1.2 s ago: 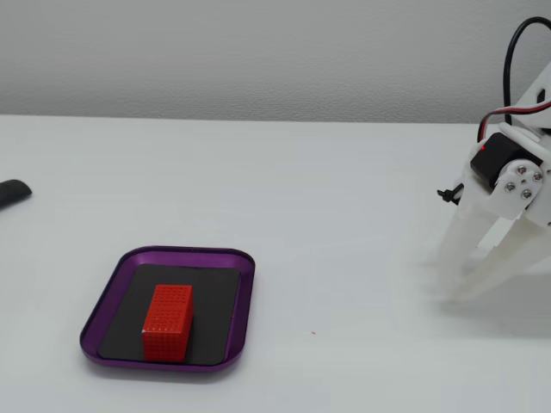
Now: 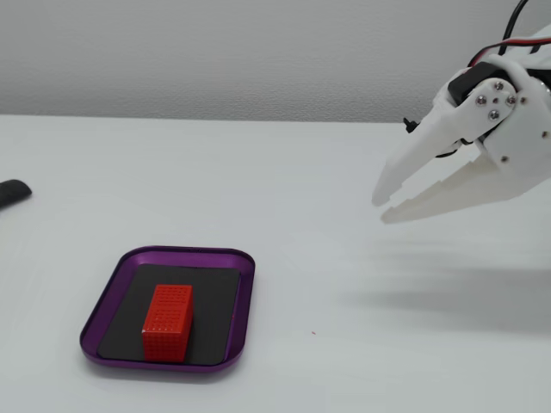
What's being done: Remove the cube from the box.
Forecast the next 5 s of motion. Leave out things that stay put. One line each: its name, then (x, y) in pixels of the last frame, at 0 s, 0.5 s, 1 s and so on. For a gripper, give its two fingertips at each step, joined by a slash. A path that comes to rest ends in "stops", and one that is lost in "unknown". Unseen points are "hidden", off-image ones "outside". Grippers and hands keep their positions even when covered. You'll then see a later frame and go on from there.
red block: (168, 323) (168, 323) (168, 323) (168, 323) (168, 323) (168, 323) (173, 314) (216, 298) (301, 294) (368, 292) (360, 305)
white gripper: (375, 204)/(384, 219) (286, 240)/(329, 252) (196, 276)/(273, 285) (119, 306)/(223, 314) (90, 311)/(193, 327) (113, 335)/(204, 343) (137, 324)/(204, 329) (189, 307)/(240, 312) (273, 296)/(325, 303) (337, 290)/(395, 300) (317, 301)/(406, 314)

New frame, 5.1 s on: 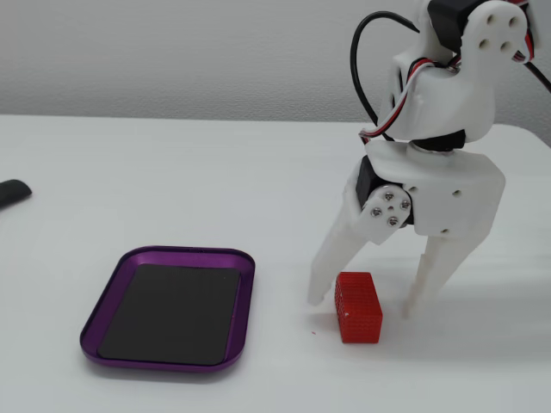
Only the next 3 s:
white gripper: (313, 303)/(408, 317) (330, 256)/(423, 294) (346, 210)/(438, 272) (365, 219)/(449, 282) (370, 229)/(450, 283) (397, 246)/(449, 283) (425, 264)/(447, 282)

